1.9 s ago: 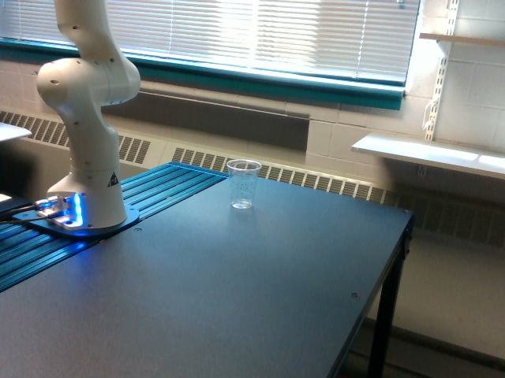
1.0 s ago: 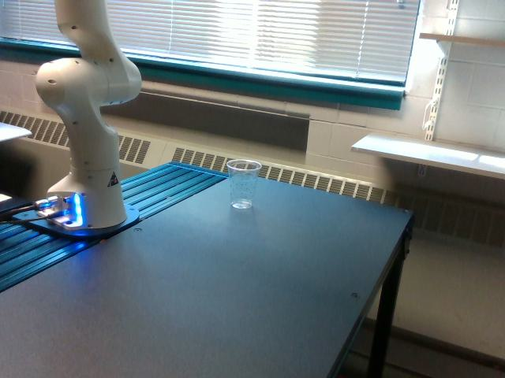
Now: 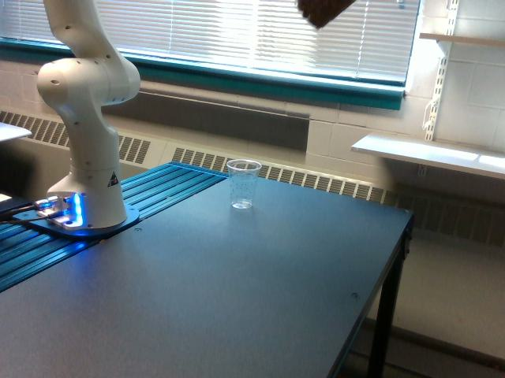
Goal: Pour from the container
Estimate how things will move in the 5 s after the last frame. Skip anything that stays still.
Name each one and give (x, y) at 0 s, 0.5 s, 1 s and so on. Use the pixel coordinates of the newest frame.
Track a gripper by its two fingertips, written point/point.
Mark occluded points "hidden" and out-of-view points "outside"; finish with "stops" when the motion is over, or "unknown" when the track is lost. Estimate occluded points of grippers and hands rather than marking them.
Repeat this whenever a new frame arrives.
clear plastic pouring cup: (339, 0) (321, 19) (309, 39) (296, 56) (292, 67) (289, 72) (281, 75) (277, 74) (275, 77) (272, 77) (260, 76)
brown beans: (324, 6) (308, 32) (295, 52) (283, 68) (280, 77) (279, 83) (271, 85) (266, 83) (266, 85) (263, 84) (250, 82)
gripper: outside (316, 27)/(318, 27) (303, 51)/(305, 51) (291, 67)/(292, 67) (288, 77)/(289, 77) (287, 82)/(288, 82) (277, 84)/(279, 83) (273, 82)/(275, 81) (272, 86)/(274, 85) (271, 83)/(273, 82) (257, 81)/(259, 80)

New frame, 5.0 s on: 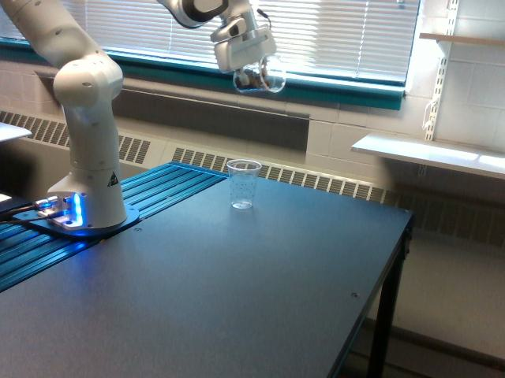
clear plastic pouring cup: (260, 76) (245, 80) (251, 82) (258, 84) (259, 80) (256, 82) (253, 84) (248, 87) (244, 91) stops
brown beans: (250, 82) (236, 85) (245, 87) (256, 90) (256, 87) (254, 88) (252, 90) (249, 94) (245, 97) (244, 101) (243, 103)
gripper: (257, 81)/(259, 80) (241, 84)/(243, 84) (247, 86)/(250, 85) (254, 88)/(256, 87) (255, 84)/(257, 83) (253, 83)/(255, 82) (250, 87)/(252, 86) (245, 90)/(247, 90) (241, 93)/(243, 92) stops

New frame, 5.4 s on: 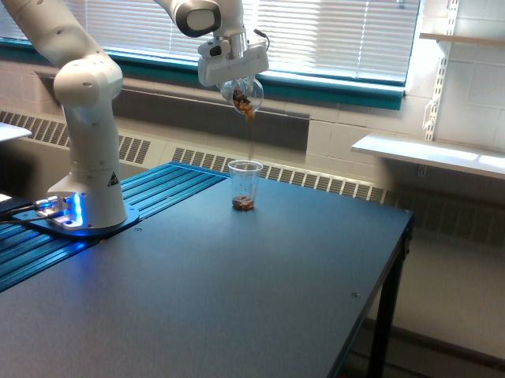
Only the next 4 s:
clear plastic pouring cup: (241, 93) (240, 95) (240, 97) (239, 99) (238, 102) (237, 105) (237, 107) stops
brown beans: (242, 105) (243, 145) (244, 185) (244, 201) stops
gripper: (238, 95)/(241, 94) (238, 96)/(240, 95) (236, 98)/(239, 97) (235, 100)/(238, 99) (234, 102)/(237, 101) (233, 105)/(236, 104) (234, 107)/(237, 106) stops

